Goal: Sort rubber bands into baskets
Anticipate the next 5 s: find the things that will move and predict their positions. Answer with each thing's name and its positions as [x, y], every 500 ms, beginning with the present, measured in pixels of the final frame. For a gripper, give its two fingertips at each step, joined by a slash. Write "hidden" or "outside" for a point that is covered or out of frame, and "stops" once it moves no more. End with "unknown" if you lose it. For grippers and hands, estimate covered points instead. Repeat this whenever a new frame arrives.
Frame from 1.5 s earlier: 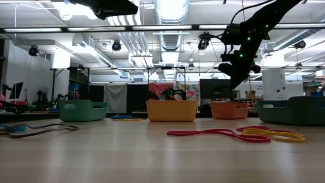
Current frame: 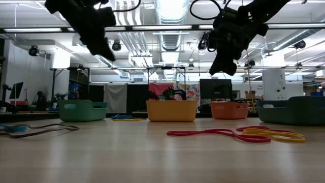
dark brown rubber band: [38, 131] [38, 131] [38, 131] [38, 131] [38, 131] [39, 130] [60, 113] [96, 86] [133, 62] [162, 57] [173, 76]
robot's left gripper: [113, 61]/[112, 59] [83, 60]/[81, 57] [74, 90]/[71, 89] [67, 108]/[61, 107] [61, 120]/[55, 120] [53, 129]/[52, 129] [82, 90]/[82, 90] [106, 67]/[106, 67] [141, 29]/[141, 29] [161, 31]/[161, 31] [175, 57]/[175, 57]
robot's right gripper: [211, 72]/[211, 72] [208, 72]/[208, 72] [209, 73]/[209, 73] [210, 74]/[210, 74] [210, 74]/[210, 74] [210, 75]/[210, 75] [210, 75]/[210, 75] [210, 75]/[210, 75] [212, 76]/[212, 76] [225, 83]/[225, 83] [225, 76]/[225, 76]

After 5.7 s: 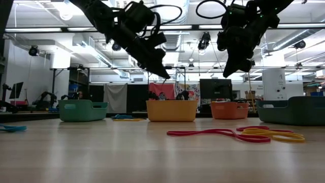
dark brown rubber band: [162, 93] [154, 98] hidden hidden hidden hidden hidden hidden hidden hidden hidden
robot's left gripper: [168, 78]/[168, 78] [158, 89]/[158, 89] [175, 73]/[175, 73] [174, 86]/[174, 86] [160, 98]/[160, 98] [158, 96]/[160, 97] [163, 87]/[164, 86] [139, 65]/[137, 62] [130, 41]/[128, 36] [128, 46]/[127, 43] [135, 48]/[134, 46]
robot's right gripper: [225, 75]/[225, 75] [225, 75]/[225, 75] [224, 75]/[224, 75] [225, 75]/[225, 75] [225, 76]/[225, 76] [224, 75]/[224, 75] [224, 77]/[224, 77] [225, 75]/[225, 75] [226, 69]/[226, 69] [236, 65]/[236, 65] [247, 82]/[247, 82]

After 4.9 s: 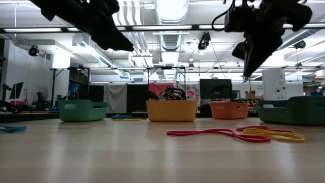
red rubber band: [263, 130] [263, 130] [261, 129] [258, 128] [225, 125] [220, 127] [220, 127] [216, 125] [200, 111] [168, 56] [166, 56]
robot's left gripper: [133, 49]/[132, 47] [135, 48]/[135, 46] [135, 48]/[135, 46] [136, 47]/[136, 45] [136, 46]/[136, 44] [136, 47]/[136, 45] [137, 47]/[137, 45] [146, 57]/[146, 55] [151, 47]/[150, 45] [152, 40]/[149, 35] [158, 56]/[155, 51]
robot's right gripper: [247, 75]/[247, 75] [242, 94]/[239, 95] [251, 128]/[244, 127] [247, 140]/[246, 140] [218, 105]/[218, 105] [208, 79]/[208, 79] [206, 121]/[203, 119] [208, 130]/[206, 128] [193, 103]/[193, 103] [164, 50]/[164, 50] [163, 50]/[163, 50]

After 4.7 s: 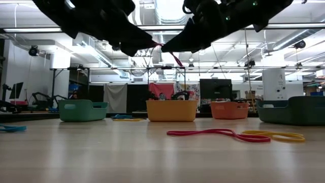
red rubber band: [166, 56] [166, 56] [166, 57] [147, 68] [114, 80] [90, 92] hidden hidden hidden hidden hidden
robot's left gripper: [155, 45]/[151, 40] [161, 63]/[158, 59] [161, 62]/[161, 61] [159, 62]/[159, 62] [119, 71]/[119, 71] [90, 90]/[90, 90] [86, 103]/[86, 103] [86, 98]/[89, 100] [100, 86]/[103, 87] [131, 61]/[131, 60] [82, 63]/[78, 58]
robot's right gripper: [163, 50]/[163, 50] [163, 51]/[163, 51] [163, 52]/[163, 52] [164, 52]/[165, 54] [171, 59]/[172, 61] [172, 64]/[174, 65] [173, 66]/[175, 67] [173, 66]/[175, 67] [183, 78]/[185, 82] [220, 90]/[217, 96] [279, 87]/[274, 92]

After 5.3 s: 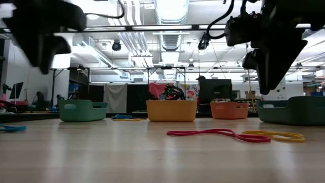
blue rubber band: [11, 129] [11, 129] [11, 129] [11, 129] [40, 104] [114, 55] [134, 42] [138, 40] [140, 38] [151, 40] [198, 64]
robot's left gripper: [44, 74]/[36, 69] [11, 105]/outside [9, 130]/outside [1, 132]/[1, 132] [51, 98]/[51, 98] [123, 46]/[123, 46] [136, 41]/[136, 41] [139, 39]/[139, 39] [143, 32]/[143, 32] [143, 32]/[143, 32] [138, 38]/[139, 39]
robot's right gripper: [270, 88]/[265, 92] [254, 60]/[249, 66] [248, 49]/[244, 56] [244, 48]/[240, 55] [228, 39]/[224, 47] [168, 17]/[168, 23] [152, 37]/[156, 43] [147, 28]/[152, 35] [145, 34]/[150, 41] [148, 37]/[148, 38] [181, 65]/[181, 65]

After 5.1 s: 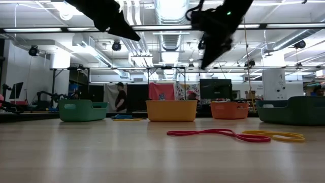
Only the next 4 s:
blue rubber band: [207, 69] [266, 80] [274, 98] hidden hidden hidden hidden hidden hidden
robot's left gripper: [138, 38]/[139, 39] [139, 37]/[140, 38] [139, 37]/[140, 38] [138, 37]/[140, 38] [117, 62]/[115, 59] [114, 59]/[112, 54] [125, 54]/[125, 53] [127, 66]/[127, 66] [124, 81]/[123, 81]
robot's right gripper: [202, 68]/[202, 68] [266, 74]/[266, 74] [278, 89]/[279, 88] [252, 93]/[255, 91] [195, 77]/[197, 78] [192, 73]/[192, 75] [209, 80]/[207, 82] [210, 80]/[209, 81] [206, 43]/[206, 44]

